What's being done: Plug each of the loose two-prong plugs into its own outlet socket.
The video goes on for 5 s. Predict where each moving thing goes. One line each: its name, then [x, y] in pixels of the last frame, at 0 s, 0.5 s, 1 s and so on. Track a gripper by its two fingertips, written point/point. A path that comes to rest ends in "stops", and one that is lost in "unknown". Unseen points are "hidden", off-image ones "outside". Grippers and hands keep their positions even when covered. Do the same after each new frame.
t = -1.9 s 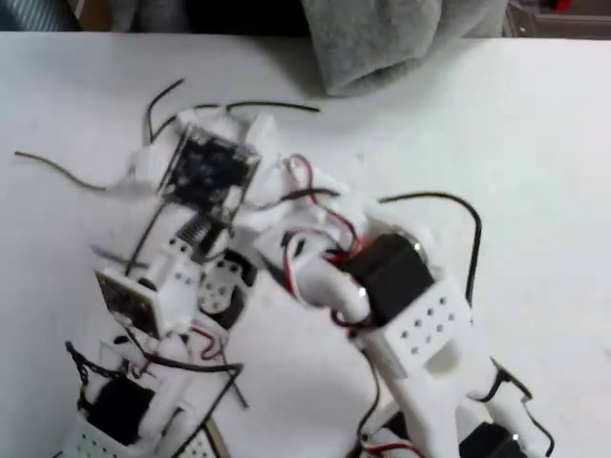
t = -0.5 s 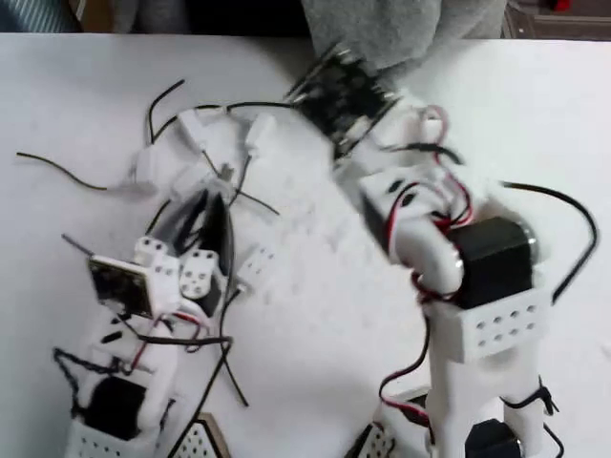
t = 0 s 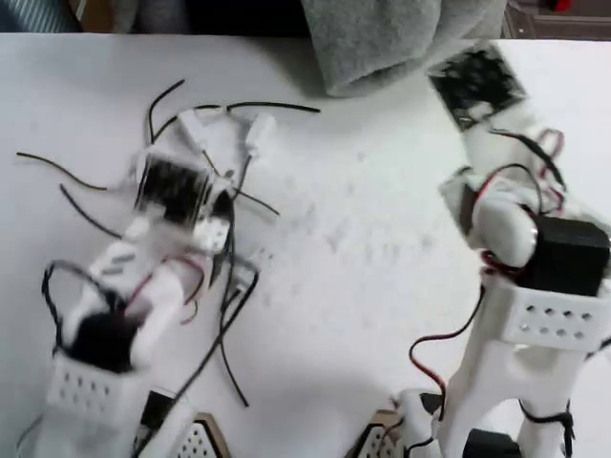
white outlet socket with black wire: [256, 266] [256, 266] [254, 268] [252, 269] [248, 272] [246, 275] [244, 278] [239, 282] [235, 291] [235, 298] [234, 299]
left gripper: [214, 189]/[227, 191] [212, 200]/[246, 212] [212, 214]/[252, 229] [212, 228]/[257, 247] [205, 236]/[255, 263] [203, 239]/[253, 266] [200, 239]/[249, 269] [194, 239]/[243, 267] [190, 245]/[241, 269] [191, 231]/[256, 256] [163, 192]/[228, 241]
right gripper: [464, 162]/[472, 159] [547, 223]/[555, 225] [544, 268]/[551, 271] [541, 313]/[548, 317] [537, 332]/[544, 336] [537, 332]/[544, 336] [530, 335]/[537, 339] stops

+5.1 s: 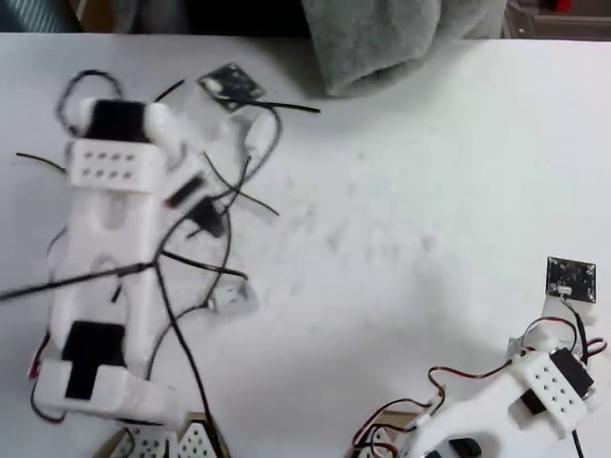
white outlet socket with black wire: [234, 299] [231, 293] [228, 287] hidden hidden hidden hidden hidden hidden hidden [173, 151]
white outlet socket with black wire: hidden hidden [190, 179] [190, 179] [190, 179] [190, 179] hidden hidden [198, 185] stops
left gripper: [156, 183]/[221, 238] [170, 220]/[214, 282] [184, 257]/[208, 327] [195, 269]/[212, 325] [205, 275]/[220, 312] [208, 271]/[224, 298] [186, 225]/[205, 246] [171, 177]/[193, 195] [170, 142]/[198, 161] [102, 87]/[145, 124] [35, 32]/[92, 86]
right gripper: [533, 339]/[539, 343] [535, 343]/[542, 346] [538, 347]/[545, 350] [538, 347]/[545, 351] [538, 347]/[545, 351] [541, 351]/[547, 355] [543, 355]/[550, 359] [544, 357]/[551, 361] [546, 359]/[553, 363] [573, 309]/[579, 313] [600, 260]/[605, 264]

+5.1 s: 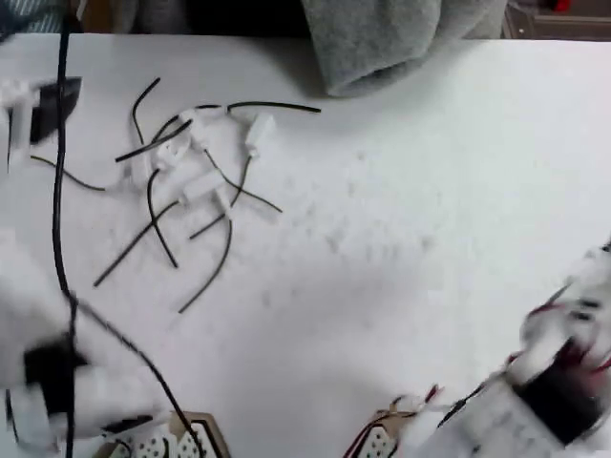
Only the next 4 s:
left gripper: [21, 21]/[81, 78] [31, 216]/[153, 257] [90, 276]/[199, 314] [111, 284]/[184, 323] [120, 293]/[162, 332] [123, 317]/[162, 344] [128, 332]/[164, 351] stops
right gripper: [605, 250]/[609, 254] [548, 230]/[558, 230] [464, 240]/[474, 239] [419, 266]/[428, 264] [393, 294]/[400, 291] [399, 316]/[407, 314] [404, 325]/[412, 323] stops

